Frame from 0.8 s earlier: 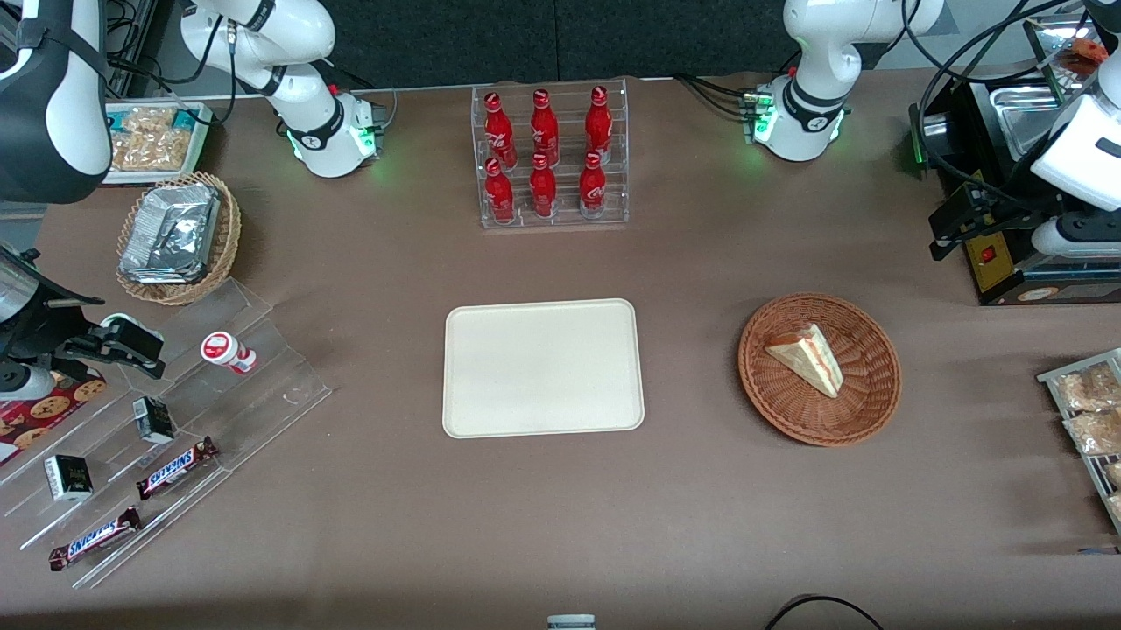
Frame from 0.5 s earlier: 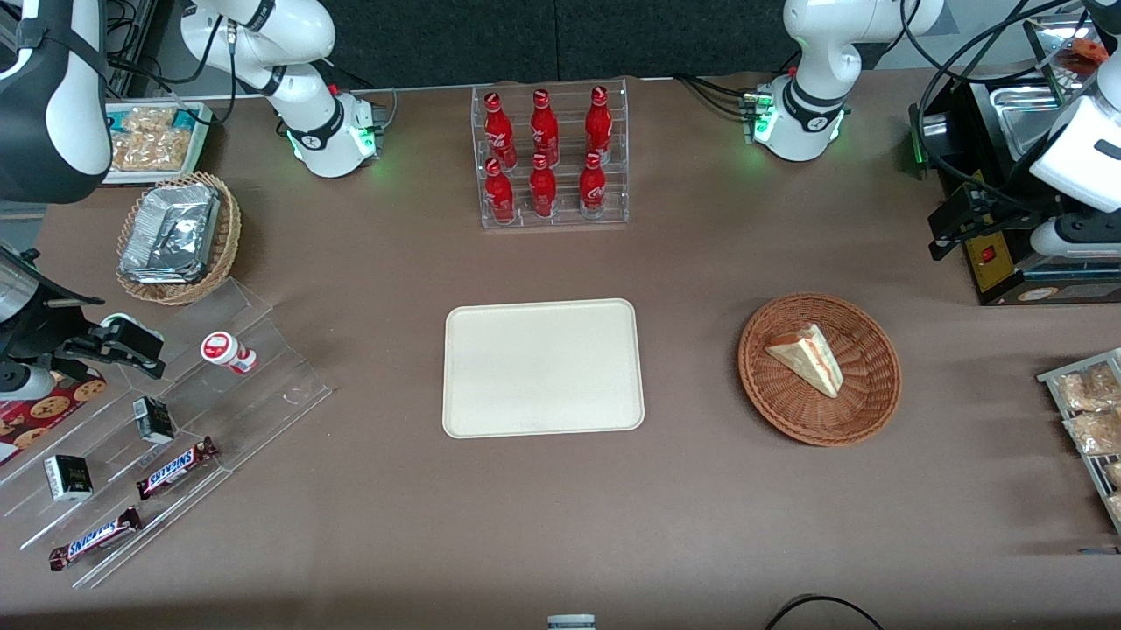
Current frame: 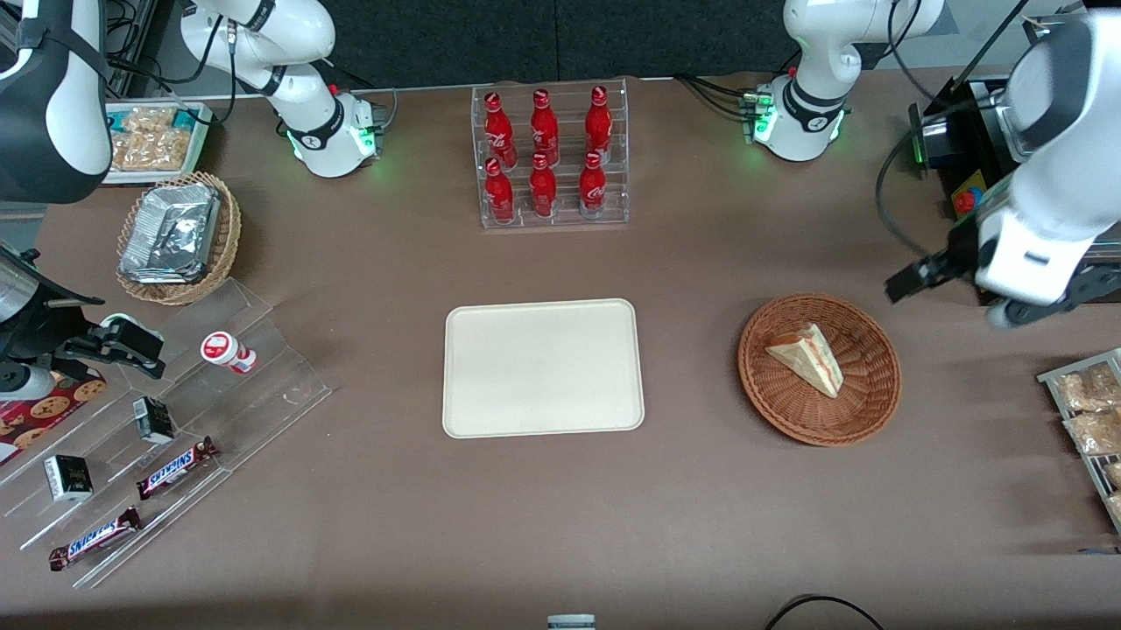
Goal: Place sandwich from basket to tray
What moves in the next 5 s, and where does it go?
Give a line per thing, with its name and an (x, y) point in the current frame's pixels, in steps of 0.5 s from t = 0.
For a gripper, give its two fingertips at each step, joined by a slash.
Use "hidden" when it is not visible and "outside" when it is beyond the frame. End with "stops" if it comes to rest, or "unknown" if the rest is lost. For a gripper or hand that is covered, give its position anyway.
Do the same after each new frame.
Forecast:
triangular sandwich: (806, 359) (806, 359) (806, 359) (806, 359) (778, 352) (746, 344) (703, 344) (645, 355) (586, 366) (548, 372) (546, 371)
gripper: (891, 298)/(948, 274) (841, 350)/(874, 312) (818, 366)/(843, 329) (805, 368)/(829, 332) (800, 364)/(812, 346) (777, 355)/(784, 347) (675, 328)/(684, 324) (586, 343)/(596, 341) (548, 357)/(561, 356) (536, 368)/(564, 366) (531, 384)/(580, 378)

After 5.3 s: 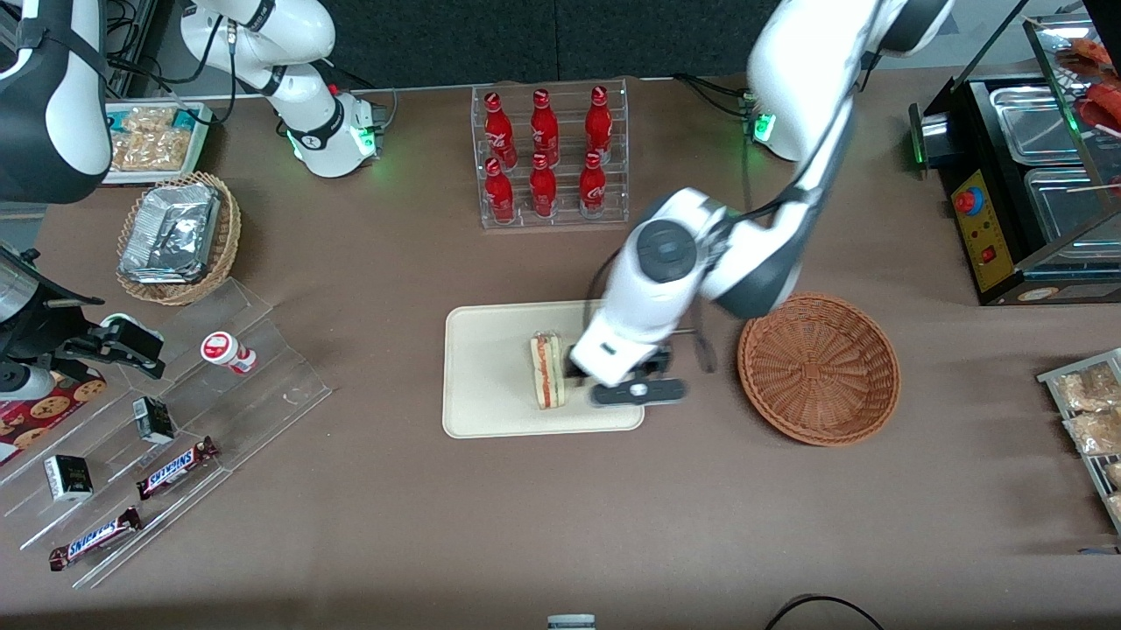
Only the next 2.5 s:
gripper: (578, 382)/(633, 378) (733, 354)/(789, 353) (835, 301)/(896, 299) (890, 243)/(962, 242) (909, 249)/(982, 246) (918, 256)/(990, 251)

